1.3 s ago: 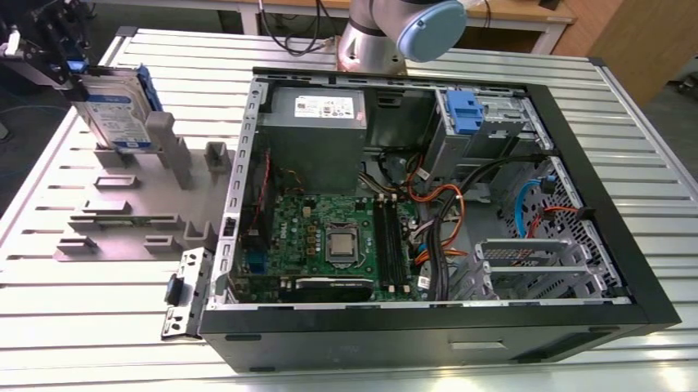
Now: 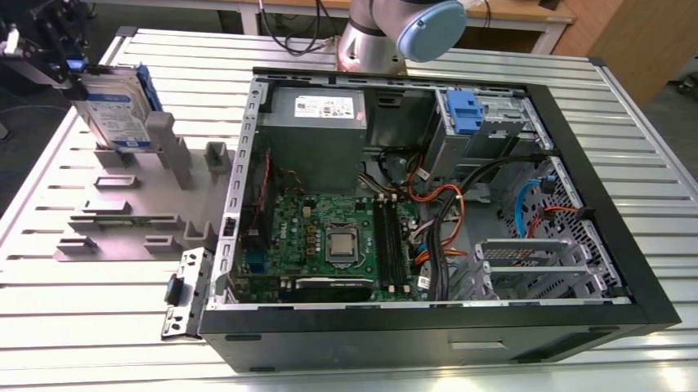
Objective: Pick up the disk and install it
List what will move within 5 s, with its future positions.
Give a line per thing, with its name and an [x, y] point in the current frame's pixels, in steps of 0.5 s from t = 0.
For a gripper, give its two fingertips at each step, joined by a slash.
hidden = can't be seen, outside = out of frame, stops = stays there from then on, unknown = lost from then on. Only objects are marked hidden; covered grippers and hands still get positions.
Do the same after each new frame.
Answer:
hard disk in blue caddy: [119, 109] [118, 108] [117, 106] [116, 105] [116, 103] [115, 101] [114, 99] [113, 98] stops
gripper: [87, 85]/[78, 98] [86, 83]/[78, 96] [85, 82]/[76, 94] [84, 80]/[75, 92] [83, 78]/[74, 91] [82, 76]/[73, 89] [81, 74]/[72, 87] [79, 72]/[70, 85] [78, 70]/[69, 83] stops

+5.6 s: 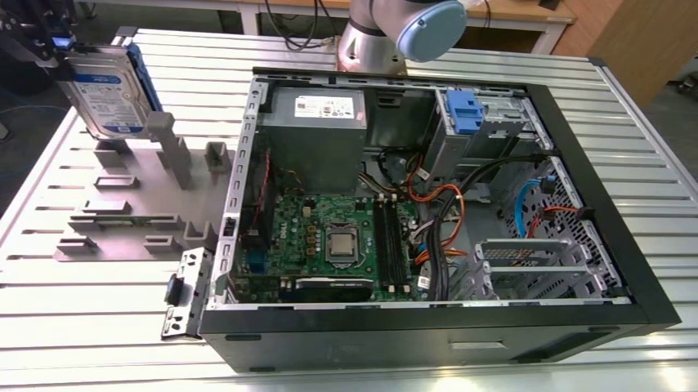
gripper: [76, 66]/[66, 78] [75, 65]/[66, 77] [73, 62]/[64, 74] [72, 61]/[63, 73] [72, 60]/[62, 73] [72, 60]/[62, 72] [69, 57]/[60, 70] stops

